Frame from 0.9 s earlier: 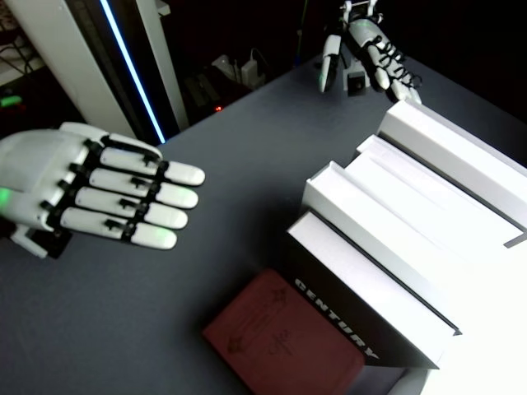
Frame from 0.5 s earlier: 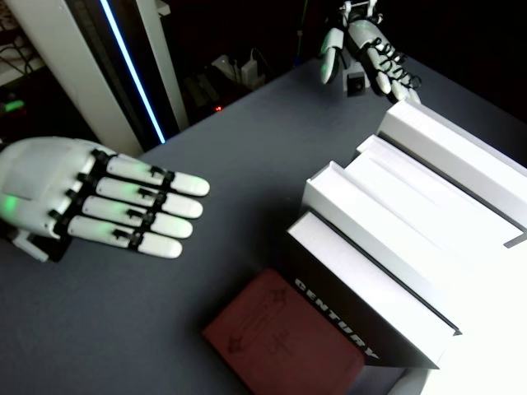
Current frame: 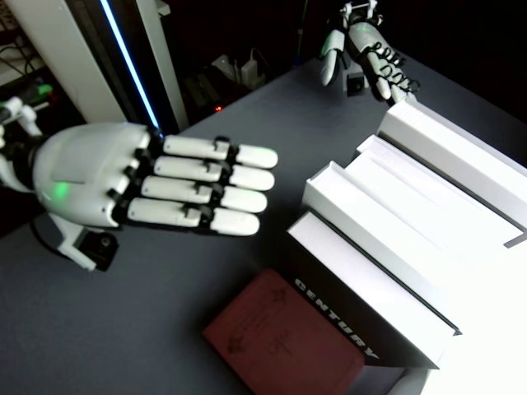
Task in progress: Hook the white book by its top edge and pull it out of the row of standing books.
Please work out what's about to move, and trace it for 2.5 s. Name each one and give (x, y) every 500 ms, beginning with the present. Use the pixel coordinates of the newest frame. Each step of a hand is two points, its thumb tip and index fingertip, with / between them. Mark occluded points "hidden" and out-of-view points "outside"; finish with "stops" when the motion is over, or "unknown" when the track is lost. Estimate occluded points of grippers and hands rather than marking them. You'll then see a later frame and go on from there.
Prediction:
white book with dark cover panel: (377, 262) (377, 262) (377, 262) (344, 226) (310, 210) (295, 225)
left robot hand: (186, 166)/(276, 158) (208, 165)/(301, 166) (230, 165)/(327, 174) (198, 143)/(285, 146) (171, 128)/(231, 136) (170, 128)/(203, 156)
right robot hand: (324, 84)/(387, 97) (325, 87)/(387, 99) (326, 89)/(387, 100) (330, 85)/(395, 94) (334, 81)/(402, 87) (335, 81)/(402, 85)

